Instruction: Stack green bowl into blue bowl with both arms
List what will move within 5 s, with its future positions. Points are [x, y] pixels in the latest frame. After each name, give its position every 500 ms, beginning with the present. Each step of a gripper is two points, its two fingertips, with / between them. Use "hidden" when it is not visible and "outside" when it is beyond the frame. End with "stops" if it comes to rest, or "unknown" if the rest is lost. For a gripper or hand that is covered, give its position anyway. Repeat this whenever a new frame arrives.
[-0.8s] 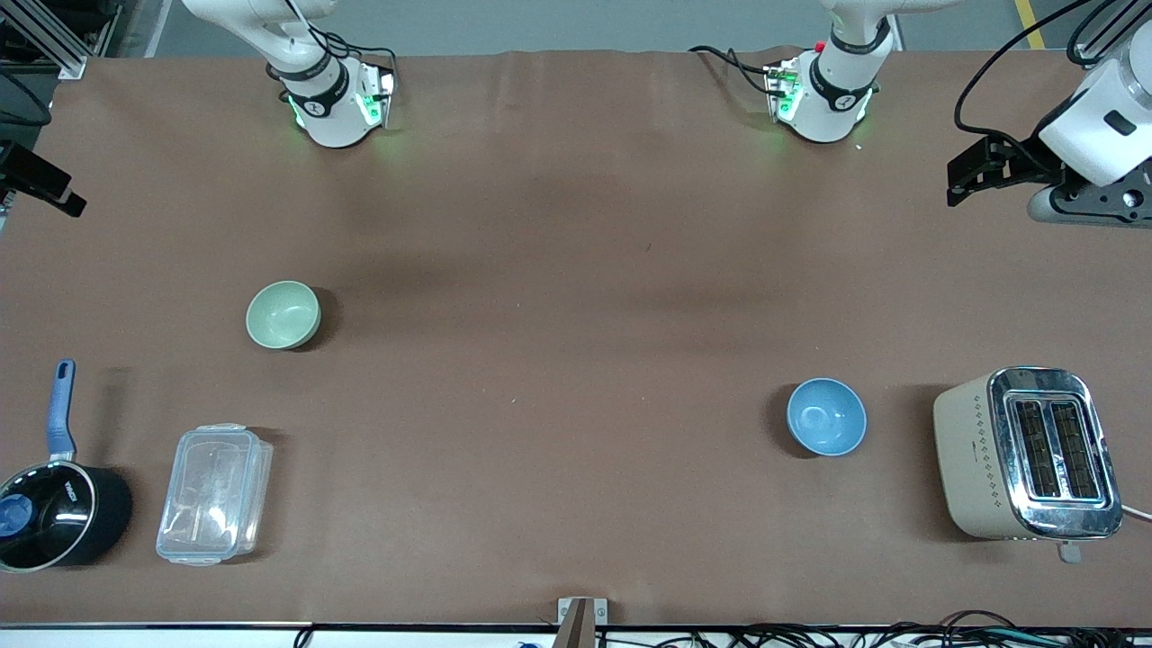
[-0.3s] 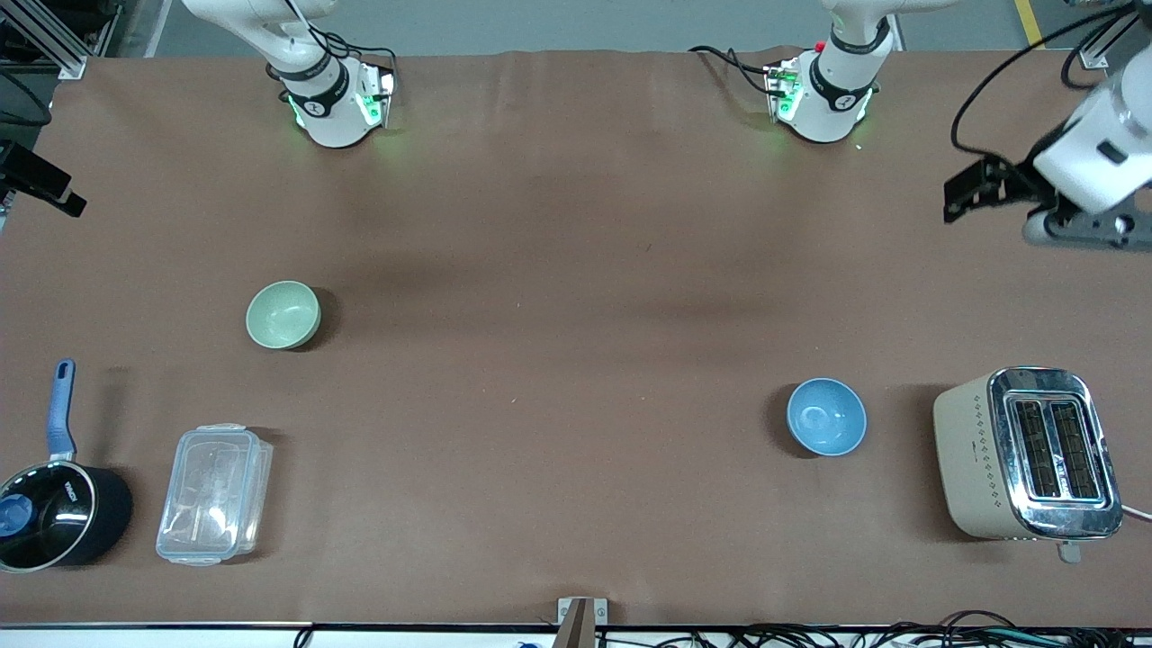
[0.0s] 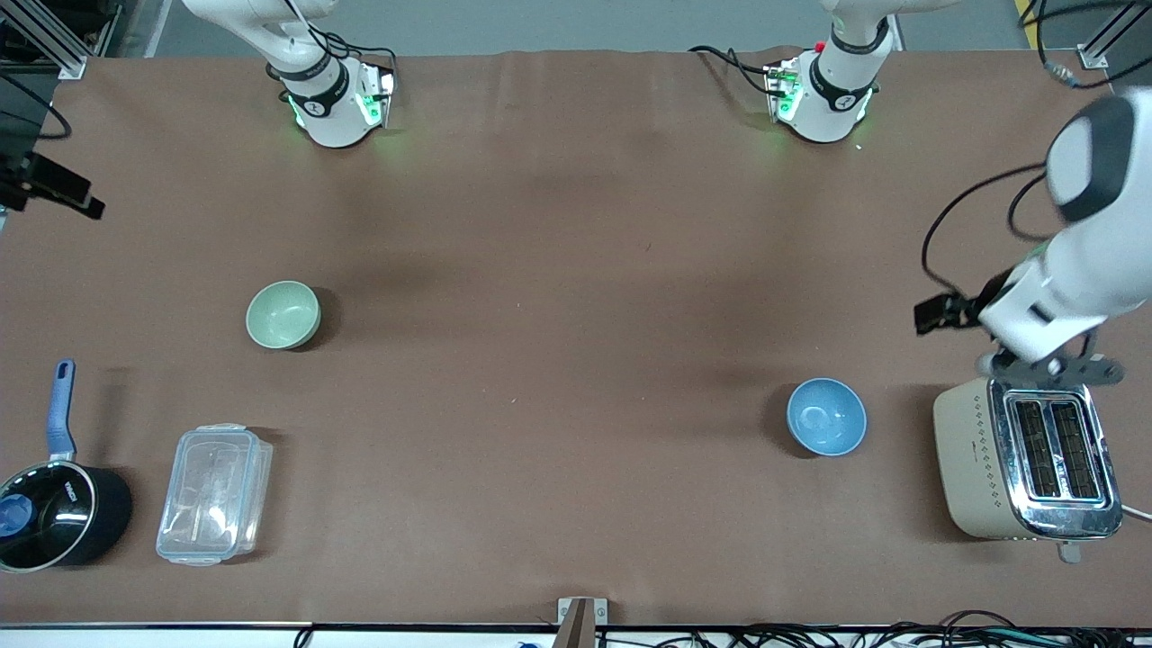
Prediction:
green bowl: [283, 315] [283, 315] [283, 315] [283, 315] [284, 320] [268, 323] [365, 338] [469, 351] [554, 344] [578, 336] [577, 335]
blue bowl: [826, 416] [826, 416] [825, 415] [805, 409] [725, 392] [594, 337] [583, 339] [574, 340] hidden [574, 340] [574, 340]
robot's left gripper: [922, 325]/[990, 330] [871, 400]/[925, 403] [841, 401]/[885, 403] [843, 411]/[851, 412] [754, 397]/[756, 398] [621, 337]/[623, 337] [599, 341]/[605, 341] [626, 374]/[671, 371] [799, 387]/[866, 388] [908, 329]/[986, 328] [963, 248]/[1046, 252]
robot's right gripper: [28, 204]/[98, 212] [138, 291]/[191, 296] [222, 310]/[267, 315] [247, 317]/[275, 320] [254, 322]/[258, 323] [236, 322]/[239, 322] [299, 333]/[302, 334] [443, 344]/[446, 345] [524, 339]/[527, 340] [546, 326]/[548, 326] [543, 328]/[545, 328]

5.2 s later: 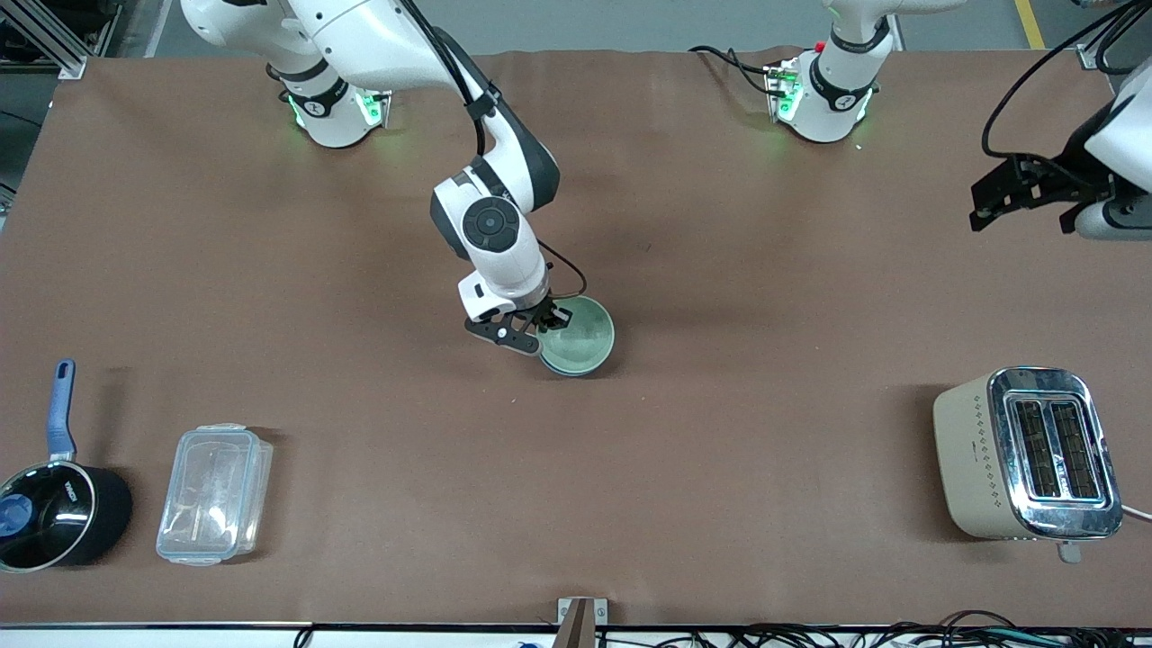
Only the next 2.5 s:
robot's left gripper: [974, 227]/[1057, 229] [966, 197]/[1047, 198] stops
robot's right gripper: [542, 326]/[545, 327] [543, 326]/[547, 327] [516, 326]/[551, 339] [355, 318]/[409, 342] [178, 290]/[236, 316] [1, 222]/[71, 241]

